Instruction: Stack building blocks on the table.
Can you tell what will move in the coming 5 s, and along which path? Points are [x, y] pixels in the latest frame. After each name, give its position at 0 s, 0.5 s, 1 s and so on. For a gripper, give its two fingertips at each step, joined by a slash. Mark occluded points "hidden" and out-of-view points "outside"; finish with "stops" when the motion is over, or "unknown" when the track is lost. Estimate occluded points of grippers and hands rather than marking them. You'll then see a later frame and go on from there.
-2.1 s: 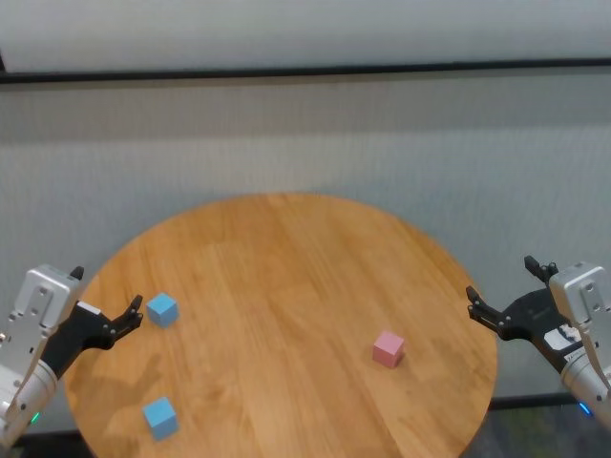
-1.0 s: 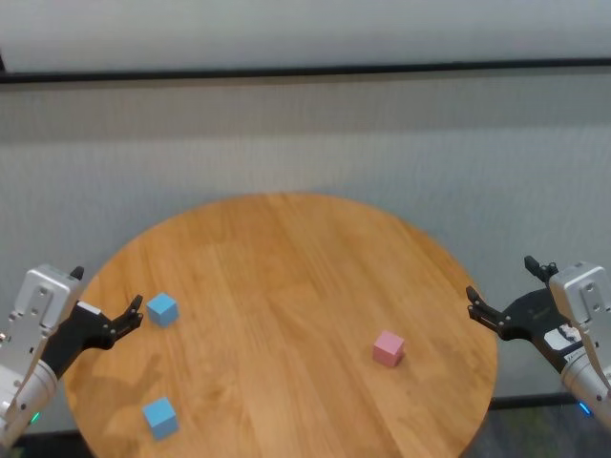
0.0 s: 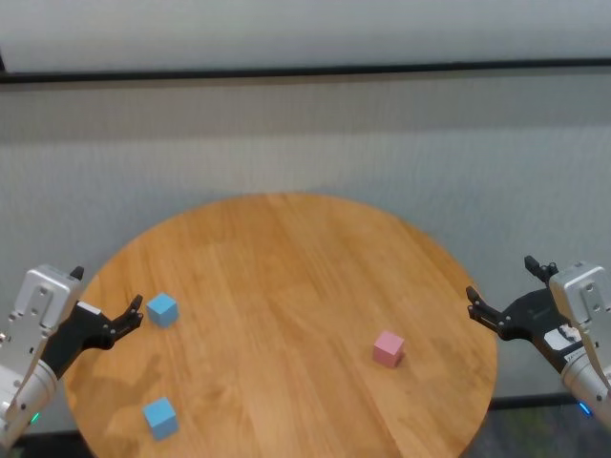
robot's left gripper: [79, 261]/[134, 289] [81, 261]/[136, 289] [93, 255]/[146, 287] [116, 269]/[164, 307] [138, 305]/[181, 347] [147, 331]/[189, 372] [147, 345]/[188, 385] [148, 357]/[188, 397] [150, 371]/[189, 411] [149, 377]/[188, 417] [145, 378]/[184, 418]

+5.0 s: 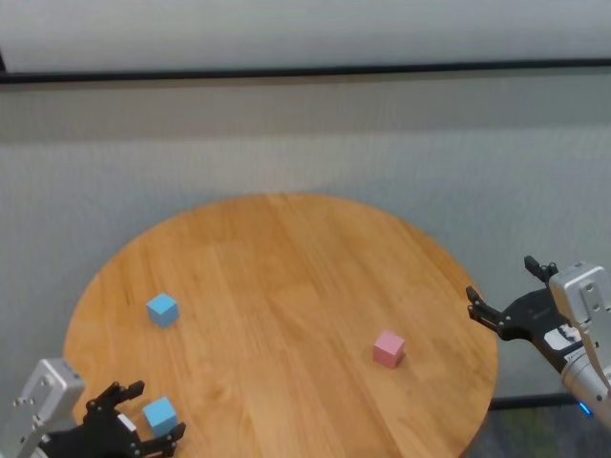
blue cube block: [160, 418] [160, 418] [160, 418] [160, 418] [160, 418] [160, 418] [164, 418] [169, 383] [221, 341] [275, 310] [282, 311]
robot's left gripper: [145, 378]/[184, 418] [146, 379]/[184, 418] [152, 381]/[189, 420] [155, 385]/[192, 424] [157, 389]/[193, 426] [162, 391]/[190, 420] [165, 391]/[183, 410] [174, 363]/[190, 378] [218, 322]/[235, 337] [268, 293]/[284, 308] [283, 289]/[298, 303]

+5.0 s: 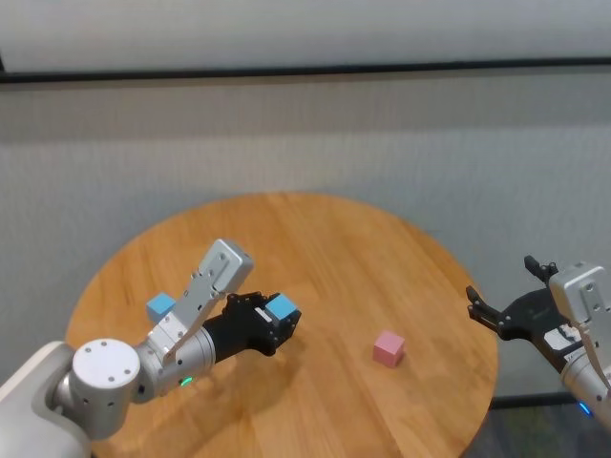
blue cube block: [282, 311] [284, 315] [284, 331] [275, 337] stops
robot's left gripper: [283, 289]/[298, 303] [284, 298]/[299, 311] [285, 310]/[300, 324] [277, 313]/[295, 329] [263, 298]/[293, 322] [224, 272]/[263, 302] [184, 277]/[224, 312] [176, 289]/[215, 326] stops
robot's right gripper: [470, 288]/[523, 261] [470, 288]/[523, 261] [470, 288]/[523, 261] [470, 288]/[523, 261] [470, 288]/[523, 261] [470, 288]/[523, 261] [469, 288]/[522, 262] [453, 294]/[504, 268] [428, 297]/[475, 273] [410, 291]/[453, 270] [393, 308]/[436, 287]

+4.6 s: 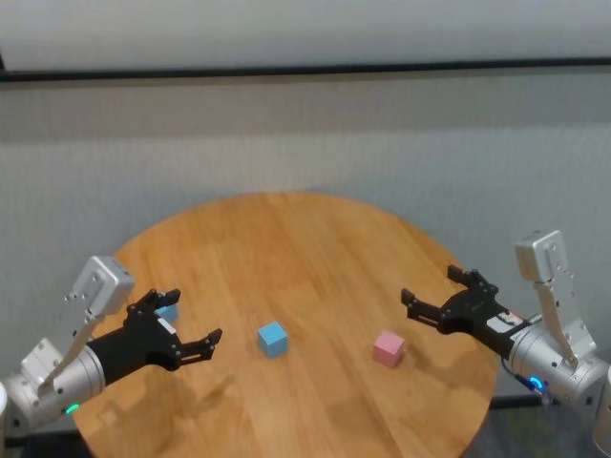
robot's right gripper: [406, 293]/[449, 272] [391, 312]/[434, 290] [382, 325]/[424, 303] [377, 333]/[419, 313] [372, 339]/[413, 320] [366, 343]/[406, 323] [364, 346]/[404, 325] [363, 351]/[404, 329] [362, 351]/[401, 328] stops

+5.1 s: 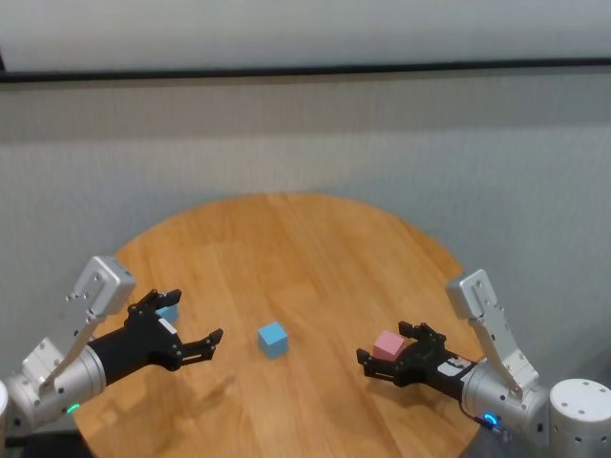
pink cube block: [389, 348] [389, 348] [389, 348] [386, 349] [383, 346] [377, 328] [341, 325] [308, 321] [288, 318] [273, 317] [274, 315]
robot's right gripper: [358, 354]/[397, 330] [357, 357]/[396, 332] [356, 357]/[392, 334] [361, 354]/[387, 336] [367, 349]/[384, 338] [360, 334]/[375, 323] [329, 327]/[344, 316] [292, 324]/[306, 312] [269, 319]/[284, 307] [257, 319]/[272, 307] [256, 319]/[271, 307]

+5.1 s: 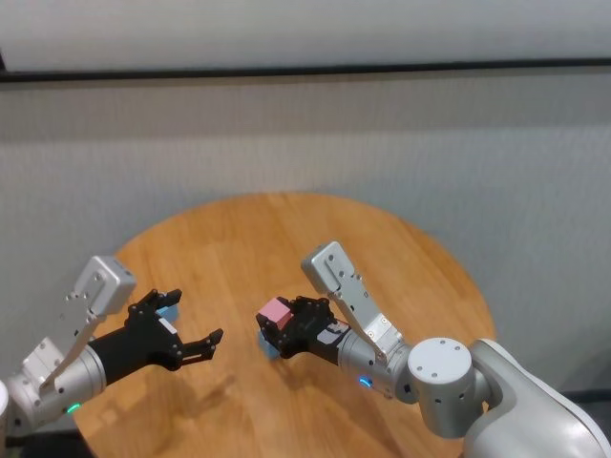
robot's right gripper: [256, 319]/[271, 307] [253, 322]/[268, 310] [252, 327]/[267, 314] [255, 327]/[270, 314] [256, 325]/[271, 313] [254, 324]/[274, 308] [255, 314]/[286, 289] [281, 274]/[323, 246] [332, 254]/[377, 228] [365, 265]/[409, 241] [367, 269]/[411, 245]

